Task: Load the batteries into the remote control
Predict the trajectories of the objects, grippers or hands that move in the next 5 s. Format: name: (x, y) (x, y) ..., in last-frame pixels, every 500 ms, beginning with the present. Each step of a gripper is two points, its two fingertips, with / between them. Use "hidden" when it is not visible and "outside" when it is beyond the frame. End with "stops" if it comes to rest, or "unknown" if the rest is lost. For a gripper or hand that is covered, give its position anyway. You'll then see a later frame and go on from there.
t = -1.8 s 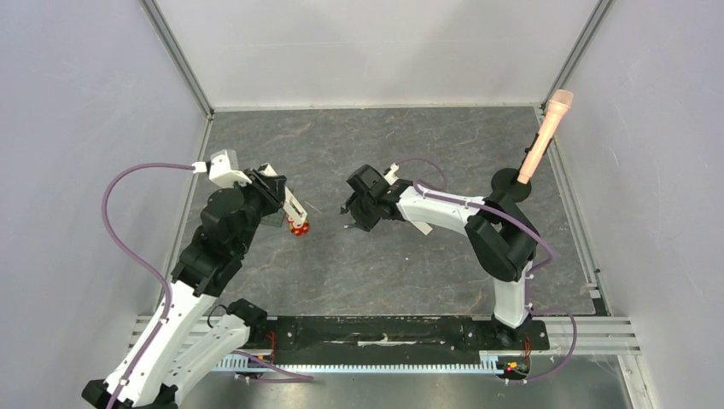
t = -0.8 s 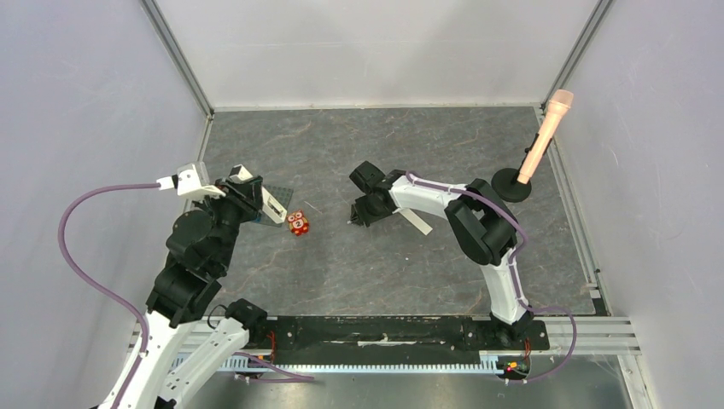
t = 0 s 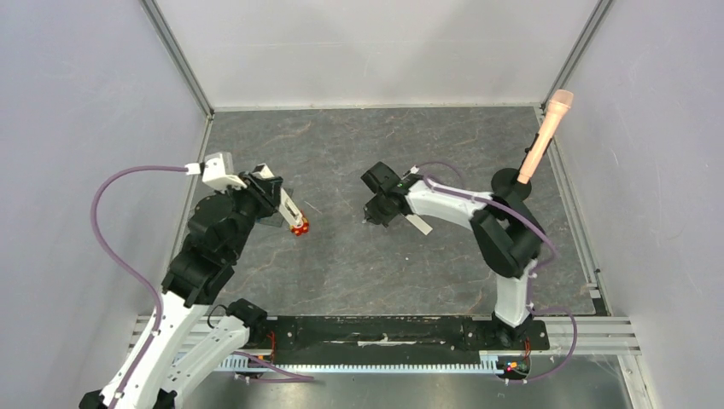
white remote control: (281, 195) (330, 203) (356, 209) (370, 213) stops
small dark battery: (369, 220) (384, 211) (389, 226) (385, 230) (380, 229) stops
robot's left gripper: (274, 179)/(281, 177) (329, 187)/(334, 187) (362, 199)/(365, 198) (375, 199)/(378, 197) stops
robot's right gripper: (370, 217)/(370, 217) (385, 206)/(386, 206) (389, 218)/(389, 217) (385, 233)/(386, 233) (381, 227)/(381, 226) (380, 233)/(380, 233) stops

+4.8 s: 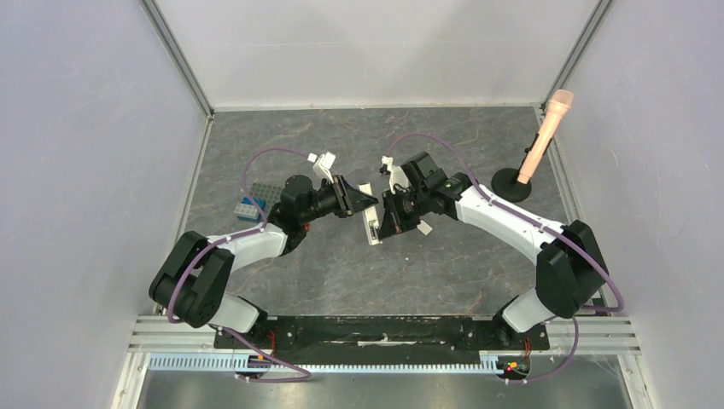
white remote control: (371, 215) (371, 216) (372, 212) (374, 209) (377, 194) (379, 178) (379, 170) stops
small dark battery: (377, 232) (376, 230) (377, 228) (381, 224) (387, 209) (391, 190) (391, 179) stops
robot's left gripper: (374, 200)/(377, 200) (374, 201)/(377, 200) (374, 200)/(377, 199) (377, 196)/(379, 194) (380, 182)/(381, 179) (378, 164)/(378, 160) (378, 156)/(377, 151) stops
robot's right gripper: (380, 237)/(381, 236) (378, 233)/(379, 232) (378, 228)/(381, 228) (376, 216)/(383, 216) (388, 191)/(399, 191) (399, 179)/(410, 179) (402, 178)/(412, 179) (403, 176)/(412, 177) (401, 175)/(409, 176) (396, 180)/(402, 181) (397, 182)/(401, 183)

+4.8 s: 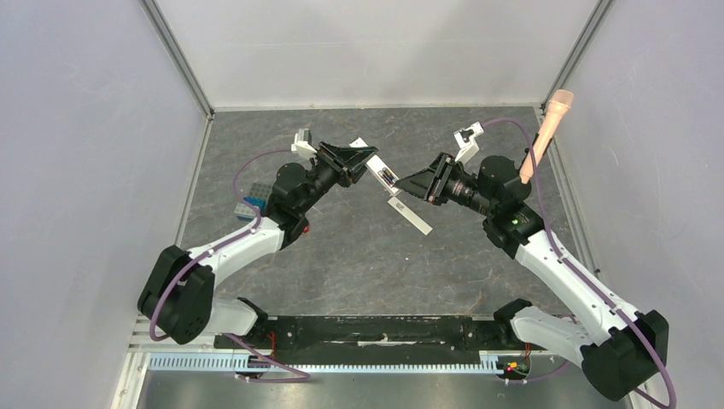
white remote control: (376, 166) (377, 168) (381, 179) (370, 188) (344, 208) (347, 216) (347, 218) (347, 221) (364, 229) (379, 245) (380, 246)
small dark battery: (388, 176) (388, 183) (391, 196) (378, 204) (352, 221) (356, 227) hidden hidden hidden hidden (395, 246)
robot's left gripper: (377, 153)/(377, 149) (381, 153)/(382, 151) (384, 163)/(386, 162) (369, 172)/(372, 171) (341, 195)/(345, 193) (345, 204)/(348, 201) (346, 205)/(349, 202) (342, 208)/(346, 203) (300, 203)/(314, 189) (289, 209)/(304, 196) (293, 210)/(308, 197)
robot's right gripper: (397, 181)/(401, 182) (395, 187)/(399, 189) (396, 184)/(404, 188) (400, 189)/(412, 188) (400, 207)/(417, 202) (358, 226)/(371, 215) (345, 233)/(360, 219) (351, 230)/(355, 226) (376, 238)/(380, 231) (393, 251)/(394, 243) (390, 254)/(393, 236)

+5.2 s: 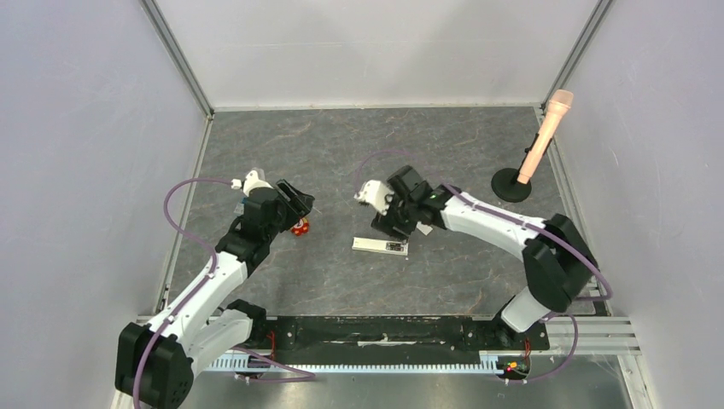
white battery cover: (409, 215) (409, 215) (409, 215) (410, 214) (411, 214) (408, 215) (402, 217) (399, 216) (399, 216) (395, 209) (383, 173)
robot's left gripper: (296, 209)/(311, 197) (305, 205)/(320, 194) (315, 202)/(330, 192) (321, 202)/(333, 194) (329, 201)/(341, 193) (358, 202)/(371, 196) (370, 201)/(383, 195) (377, 205)/(387, 200) (389, 199)/(389, 199) (384, 189)/(384, 189) (365, 158)/(365, 158)
robot's right gripper: (392, 235)/(400, 214) (416, 226)/(430, 209) (415, 226)/(427, 213) (415, 226)/(423, 217) (417, 223)/(422, 218) (413, 223)/(418, 219) (407, 225)/(412, 221) (404, 225)/(409, 221) (402, 226)/(410, 219) (396, 201)/(414, 196) (406, 180)/(412, 187)

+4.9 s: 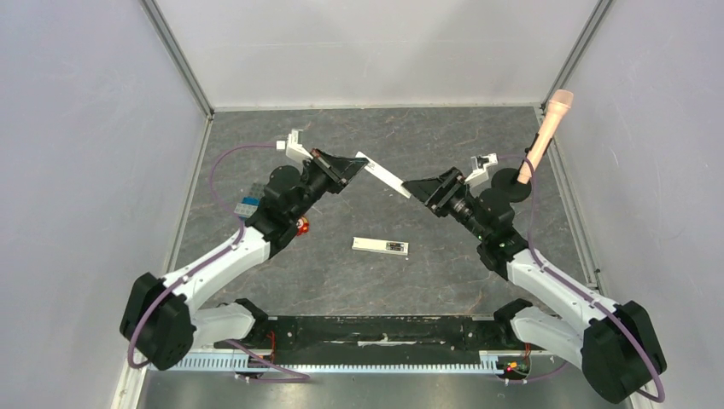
white battery cover: (384, 174) (381, 170) (379, 184) (382, 223) (382, 238) stops
robot's left gripper: (366, 159)/(366, 159) (361, 156)/(361, 156) (358, 164)/(363, 158) (328, 205)/(343, 199) (332, 238)/(347, 233) (335, 242)/(350, 237) (340, 242)/(354, 237) (345, 241)/(359, 237) (350, 240)/(362, 237) (355, 241)/(363, 240) (358, 241)/(364, 240)
robot's right gripper: (405, 183)/(413, 189) (402, 175)/(401, 178) (395, 184)/(395, 184) (391, 225)/(392, 225) (391, 235)/(391, 235) (392, 239)/(392, 239) (396, 240)/(397, 241) stops

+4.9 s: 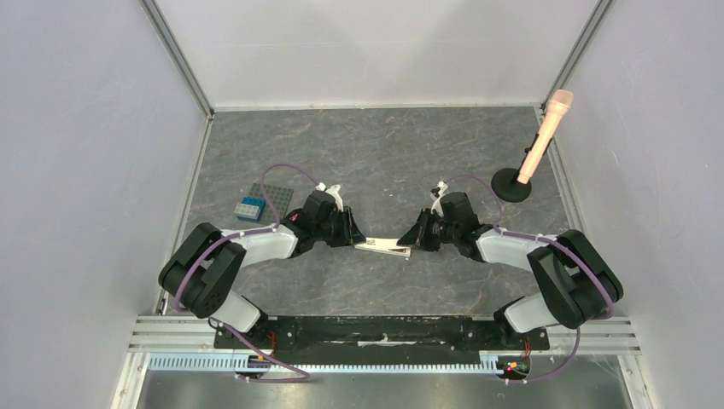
robot's left gripper: (358, 241)/(364, 240) (358, 241)/(364, 240) (360, 240)/(365, 240) (362, 240)/(367, 240) (363, 240)/(367, 240) (363, 240)/(368, 240) (364, 240)/(368, 240) (366, 237)/(370, 236) (364, 234)/(368, 234) (346, 211)/(361, 211) (309, 200)/(328, 196)
robot's right gripper: (400, 243)/(401, 243) (400, 243)/(403, 244) (400, 244)/(407, 246) (407, 243)/(419, 247) (416, 251)/(422, 253) (416, 252)/(417, 253) (415, 253)/(415, 253) (412, 254)/(413, 254) (407, 250)/(415, 253) (401, 235)/(420, 232) (387, 252)/(400, 235)

